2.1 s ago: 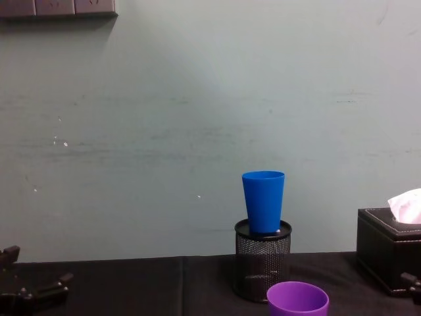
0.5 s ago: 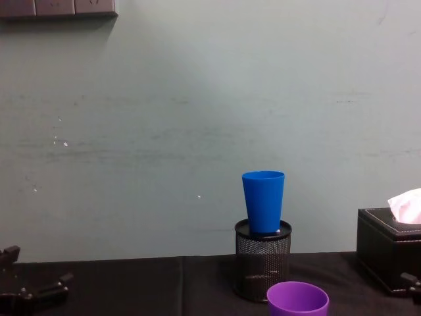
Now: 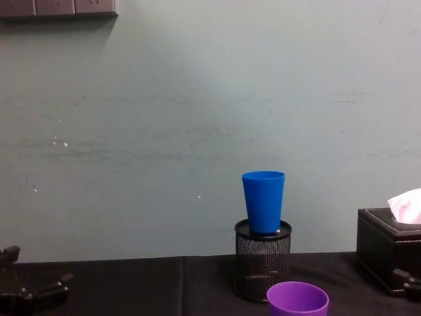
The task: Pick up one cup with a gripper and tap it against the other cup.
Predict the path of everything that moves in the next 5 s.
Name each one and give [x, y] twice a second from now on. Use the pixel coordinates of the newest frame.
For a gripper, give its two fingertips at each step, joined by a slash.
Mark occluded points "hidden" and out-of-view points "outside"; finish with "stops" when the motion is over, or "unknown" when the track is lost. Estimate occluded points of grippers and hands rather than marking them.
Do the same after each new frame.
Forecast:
purple plastic cup: [297, 315] [297, 315] [296, 315] [293, 315] [292, 315] [294, 315] [295, 315] [294, 315] [292, 313] [292, 276] [292, 230]
right gripper: [396, 276]/[420, 269] [393, 297]/[420, 288] [361, 309]/[394, 296] [309, 313]/[349, 298] [273, 315]/[318, 298] [263, 315]/[308, 294] [263, 315]/[305, 290] [265, 314]/[303, 292] [265, 309]/[300, 290] [264, 266]/[302, 249] [264, 213]/[305, 198]

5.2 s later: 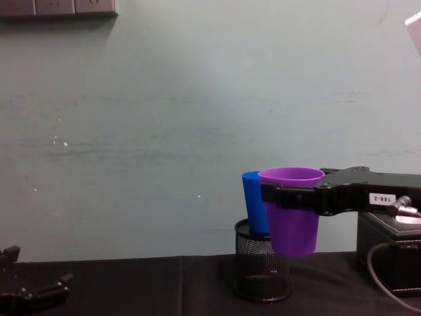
purple plastic cup: [292, 211] [292, 212] [293, 213] [293, 213] [293, 213] [293, 213] [293, 213] [292, 213] [287, 215] [276, 219] [270, 213]
right gripper: [264, 192]/[306, 178] [264, 193]/[306, 178] [264, 194]/[307, 179] [264, 194]/[307, 179] [264, 194]/[307, 179] [264, 194]/[307, 179] [264, 194]/[307, 179] [264, 195]/[306, 180] [260, 197]/[300, 183] [251, 199]/[287, 191] [246, 193]/[280, 187]

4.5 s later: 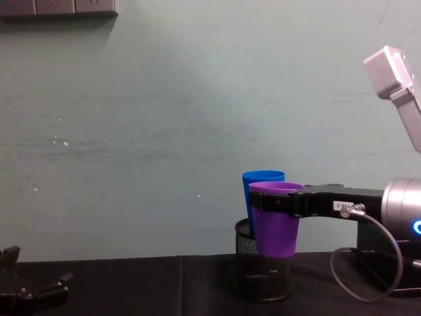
purple plastic cup: [276, 219] [270, 213] [268, 205] [267, 200] [266, 199] stops
right gripper: [251, 199]/[287, 191] [246, 193]/[280, 187] [244, 186]/[277, 181] [244, 181]/[276, 177] [243, 181]/[275, 176] stops

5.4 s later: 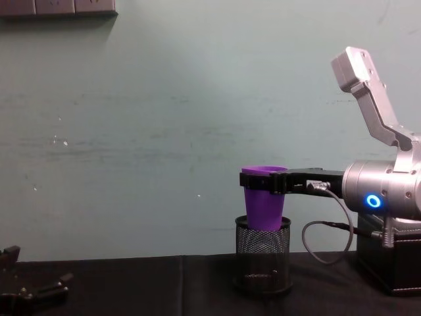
purple plastic cup: [264, 197] [264, 197] [264, 197] [263, 201] [270, 227] [282, 266] [293, 299] [297, 312] [296, 315] stops
right gripper: [241, 180]/[273, 175] [241, 180]/[273, 175] [241, 180]/[273, 175] [240, 182]/[273, 177] [244, 208]/[280, 198] [253, 249]/[293, 232] [266, 289]/[304, 268] [269, 308]/[307, 286] [267, 314]/[305, 294] [264, 315]/[305, 295] [259, 314]/[307, 287]

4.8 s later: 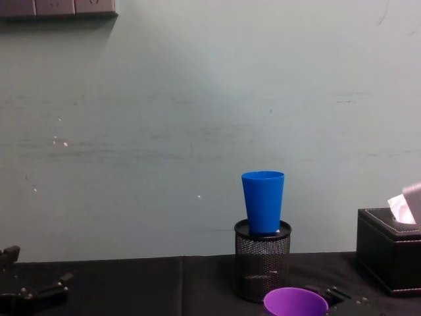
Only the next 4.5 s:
right gripper: [259, 315]/[308, 291] [266, 293]/[314, 268] [307, 226]/[361, 216] [357, 246]/[418, 239] [351, 251]/[408, 244] stops

